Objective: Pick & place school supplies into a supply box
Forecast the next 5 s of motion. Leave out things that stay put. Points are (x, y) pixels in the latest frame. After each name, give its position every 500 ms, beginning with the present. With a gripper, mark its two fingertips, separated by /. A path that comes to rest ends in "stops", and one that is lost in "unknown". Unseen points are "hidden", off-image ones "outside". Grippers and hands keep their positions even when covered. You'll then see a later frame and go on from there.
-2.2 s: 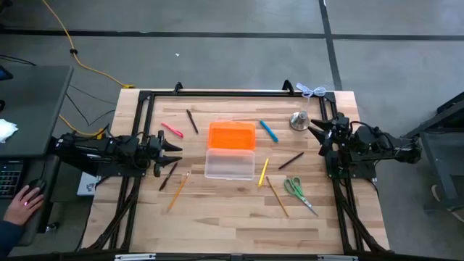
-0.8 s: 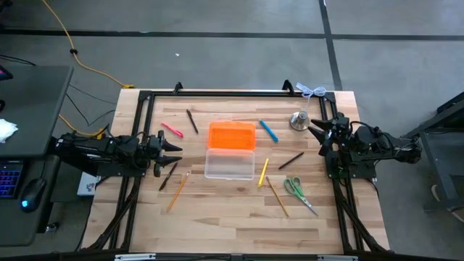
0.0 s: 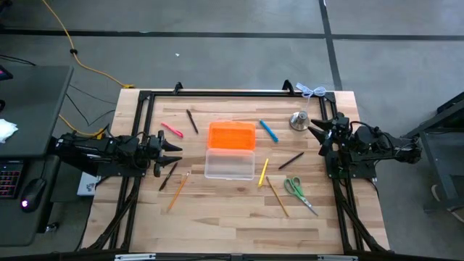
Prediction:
robot's right gripper: (307, 127)/(310, 122) (307, 127)/(310, 122) (307, 127)/(310, 122) (306, 128)/(310, 121) (306, 128)/(310, 121) (307, 128)/(310, 121) (309, 123)/(311, 118) (310, 121)/(312, 116) (310, 121)/(312, 116) (305, 119)/(307, 114) (289, 122)/(291, 116)

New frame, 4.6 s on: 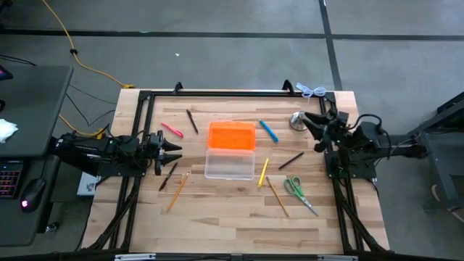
robot's right gripper: (301, 120)/(303, 115) (287, 122)/(289, 117) (272, 118)/(275, 111) (260, 113)/(265, 106) (257, 114)/(261, 107) (261, 116)/(265, 111) (258, 120)/(263, 115) (261, 120)/(265, 115) (263, 121)/(268, 116) (263, 124)/(268, 119) (266, 123)/(271, 119)

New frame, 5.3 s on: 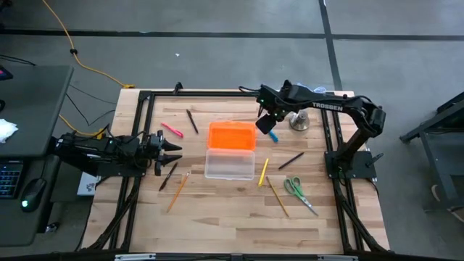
robot's right gripper: (268, 123)/(272, 119) (272, 131)/(276, 127) (265, 130)/(269, 126) (264, 128)/(269, 124) (264, 130)/(268, 126) (264, 132)/(268, 128) (265, 131)/(268, 128) (266, 130)/(267, 129) stops

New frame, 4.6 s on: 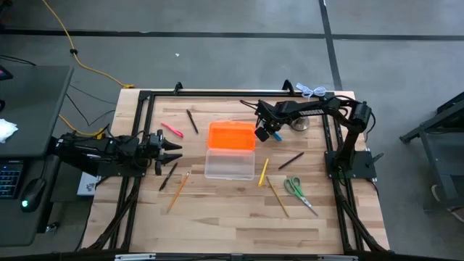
blue marker: (272, 130) (272, 129) (273, 125) (274, 116) (272, 112) (268, 110) (261, 109) (253, 107) (244, 106) (240, 105) (237, 113)
robot's right gripper: (269, 129)/(269, 129) (269, 129)/(269, 129) (270, 123)/(271, 123) (271, 115)/(272, 114) (270, 109)/(271, 109) (267, 109)/(268, 108) (253, 106)/(253, 106) (244, 102)/(244, 102) (238, 103)/(238, 103) (238, 102)/(238, 102) (234, 112)/(234, 112)

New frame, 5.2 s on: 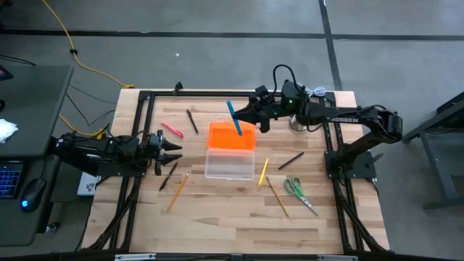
blue marker: (234, 117) (233, 123) (231, 127) (229, 132) (229, 129) (237, 119) (245, 113) (243, 116) (237, 127) (233, 140) (232, 150)
robot's right gripper: (233, 116)/(232, 116) (232, 121)/(231, 121) (230, 125)/(230, 124) (227, 131)/(227, 130) (228, 129)/(228, 127) (235, 119)/(236, 117) (242, 112)/(243, 110) (242, 113)/(243, 111) (232, 127)/(233, 125) (227, 141)/(228, 139) (229, 149)/(230, 147)

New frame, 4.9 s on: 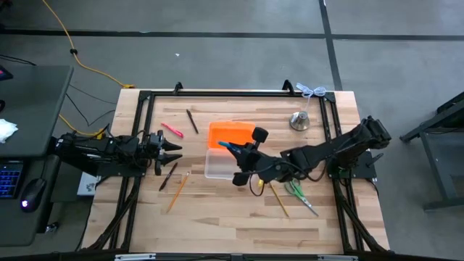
blue marker: (232, 148) (230, 156) (229, 162) (229, 163) (229, 164) (229, 163) (228, 161) (229, 158) (230, 159) (231, 162) (231, 163)
robot's right gripper: (228, 147)/(229, 145) (225, 159)/(226, 157) (227, 163)/(227, 161) (226, 166)/(226, 164) (227, 165)/(228, 163) (226, 165)/(226, 163) (225, 163)/(225, 162) (225, 158)/(226, 157) (226, 159)/(226, 157) (227, 163)/(228, 162) (228, 163)/(228, 161)

